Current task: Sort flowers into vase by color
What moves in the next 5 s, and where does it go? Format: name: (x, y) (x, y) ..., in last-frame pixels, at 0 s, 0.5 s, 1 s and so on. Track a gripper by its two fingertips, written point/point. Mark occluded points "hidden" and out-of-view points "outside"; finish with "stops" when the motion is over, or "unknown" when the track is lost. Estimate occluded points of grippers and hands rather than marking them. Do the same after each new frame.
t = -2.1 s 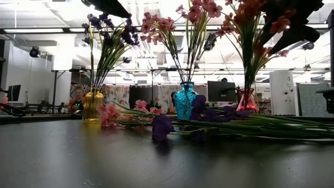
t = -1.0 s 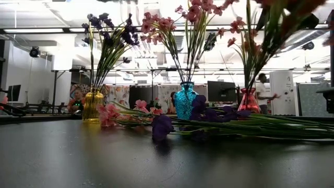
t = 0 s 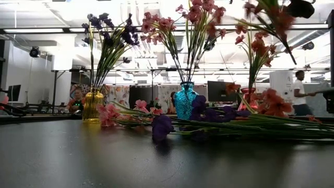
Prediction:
orange flower bunch: (264, 21) (259, 31) (255, 42) (253, 50) (252, 57) (251, 64) (249, 64) (246, 62) (249, 62) (252, 63) (251, 64)
right gripper: (257, 10)/(272, 21) (255, 16)/(269, 25) (252, 21)/(266, 29) (250, 24)/(263, 32) (247, 26)/(260, 35) (245, 27)/(257, 38) (241, 25)/(253, 37) (239, 22)/(251, 35) (235, 15)/(247, 32) (235, 14)/(246, 31) (237, 27)/(249, 40)

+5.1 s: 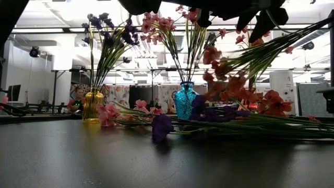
orange flower bunch: (250, 64) (244, 56) (248, 39) (222, 36) (211, 30) (214, 32) (218, 43) (212, 34) (209, 33) (214, 41) (220, 49)
right gripper: (237, 30)/(250, 42) (232, 16)/(243, 29) (224, 11)/(233, 23) (219, 11)/(226, 18) (224, 8)/(231, 18) (226, 12)/(230, 18) (228, 17)/(230, 20) stops

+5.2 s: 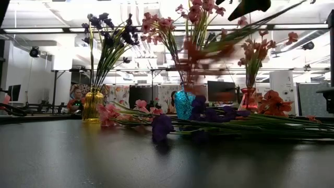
orange flower bunch: (222, 52) (220, 49) (218, 46) (211, 40) (204, 33) (215, 39) (206, 28) (196, 16) (189, 6) hidden hidden
right gripper: (228, 18)/(230, 20) (228, 18)/(229, 20) (227, 17)/(229, 20) (226, 17)/(228, 19) (223, 12)/(225, 14) (213, 1)/(215, 3) outside outside outside outside outside

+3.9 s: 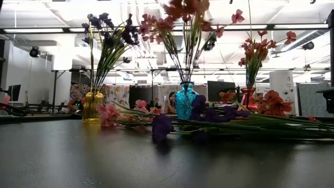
orange flower bunch: (189, 6) hidden hidden hidden hidden hidden hidden hidden (295, 11) (258, 43) (217, 63)

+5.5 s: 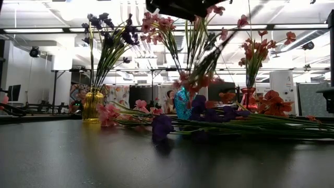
orange flower bunch: (204, 70) (178, 76) (188, 79) (180, 81) (182, 80) (192, 77) (180, 79) (175, 84) (166, 70) (167, 58) (162, 64)
right gripper: (201, 8)/(204, 10) (194, 13)/(197, 16) (190, 17)/(192, 20) (188, 18)/(191, 21) (188, 18)/(190, 21) (187, 18)/(190, 21) (182, 18)/(190, 21) (177, 19)/(190, 20) (164, 8)/(178, 13) (175, 0)/(187, 3) outside

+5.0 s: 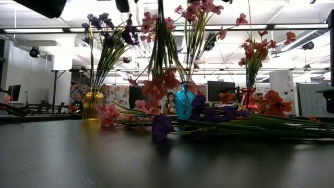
orange flower bunch: (162, 64) (169, 52) (176, 56) (180, 58) (182, 56) (180, 57) (176, 61) (177, 61) (163, 65) (167, 64) (180, 65)

